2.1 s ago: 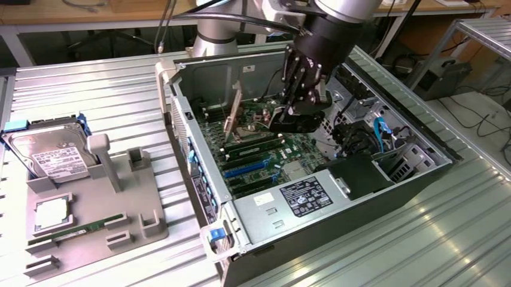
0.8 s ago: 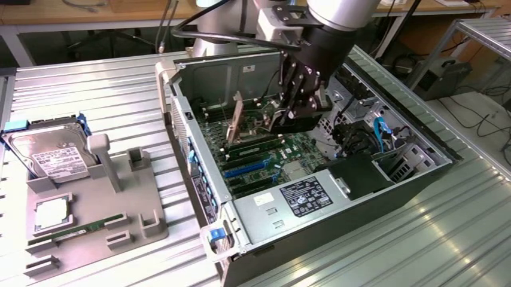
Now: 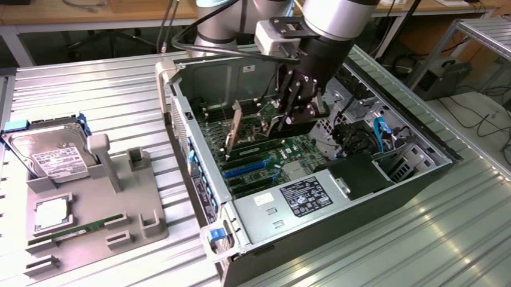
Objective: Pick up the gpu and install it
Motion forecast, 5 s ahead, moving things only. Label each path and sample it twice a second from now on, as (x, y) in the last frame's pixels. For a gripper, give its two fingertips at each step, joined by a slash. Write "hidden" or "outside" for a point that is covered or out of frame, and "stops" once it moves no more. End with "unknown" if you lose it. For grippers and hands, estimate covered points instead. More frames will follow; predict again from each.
graphics card with metal bracket: (272, 124) (268, 128) (262, 132) (256, 136) (252, 138) (250, 140) (249, 143) (246, 148) (244, 153) (243, 154) (243, 157)
gripper: (280, 121)/(284, 128) (276, 124)/(280, 132) (266, 129)/(270, 136) (262, 132)/(266, 139) (259, 135)/(262, 142) (256, 138)/(260, 145) (255, 142)/(259, 149) (254, 145)/(258, 152) (252, 149)/(256, 156) (251, 150)/(255, 157) (251, 153)/(254, 160)

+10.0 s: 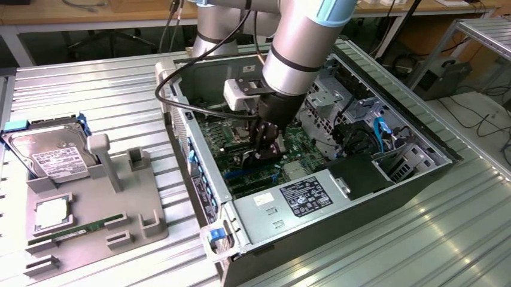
gripper: (251, 155)/(255, 162) (247, 155)/(251, 162) (246, 156)/(249, 163) (246, 156)/(249, 163) (245, 158)/(249, 164) (245, 158)/(248, 165) (245, 155)/(249, 165) (246, 142)/(253, 157) (248, 139)/(253, 149) (251, 143)/(251, 143) (244, 145)/(244, 145)

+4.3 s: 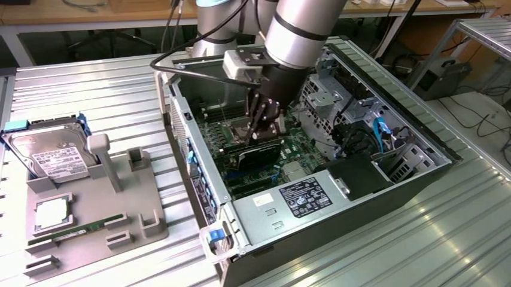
gripper: (250, 142)/(252, 145) (247, 145)/(247, 145) (243, 145)/(243, 145) (243, 147)/(243, 147) (243, 147)/(243, 147) (243, 149)/(243, 149) (243, 151)/(243, 151) (243, 152)/(243, 152) (243, 152)/(243, 153) (244, 145)/(245, 145) (245, 141)/(245, 142)

